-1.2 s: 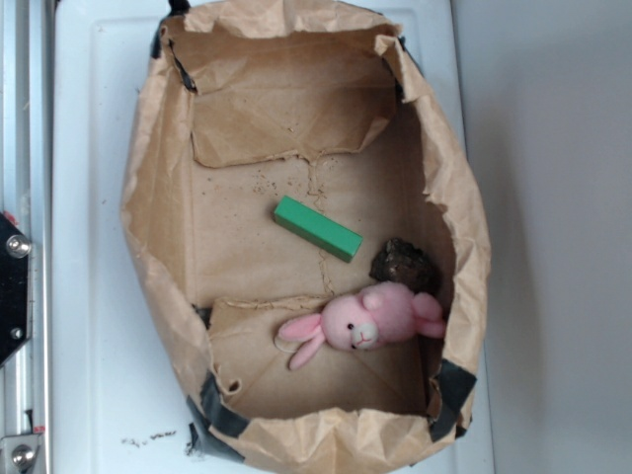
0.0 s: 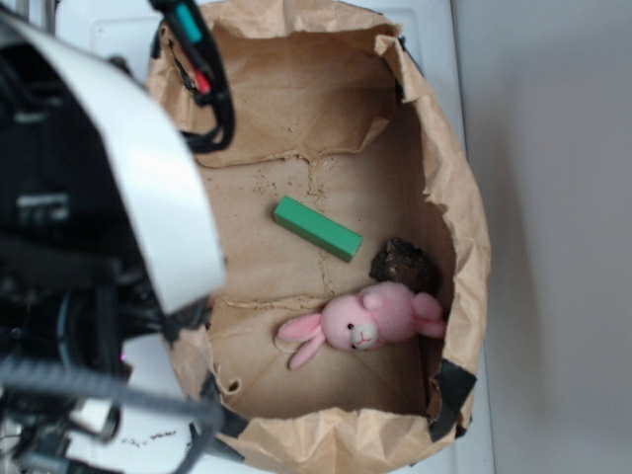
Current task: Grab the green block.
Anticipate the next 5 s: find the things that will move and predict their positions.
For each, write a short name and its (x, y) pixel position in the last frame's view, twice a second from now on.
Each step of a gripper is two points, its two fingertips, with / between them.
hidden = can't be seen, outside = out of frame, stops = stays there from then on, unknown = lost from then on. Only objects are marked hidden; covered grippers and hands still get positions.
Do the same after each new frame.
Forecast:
green block: (318, 228) (318, 228) (318, 228) hidden hidden (318, 228) (318, 230) (317, 233) (314, 239) (326, 235) (352, 211)
black robot gripper: (84, 395)/(89, 237) (138, 355)/(165, 207) (193, 316)/(242, 178) (273, 291)/(320, 169) (318, 274)/(363, 166) (309, 269)/(353, 175) (304, 273)/(344, 185) (304, 280)/(339, 191) (312, 266)/(329, 219) (331, 251)/(339, 224) (363, 228)/(368, 198)

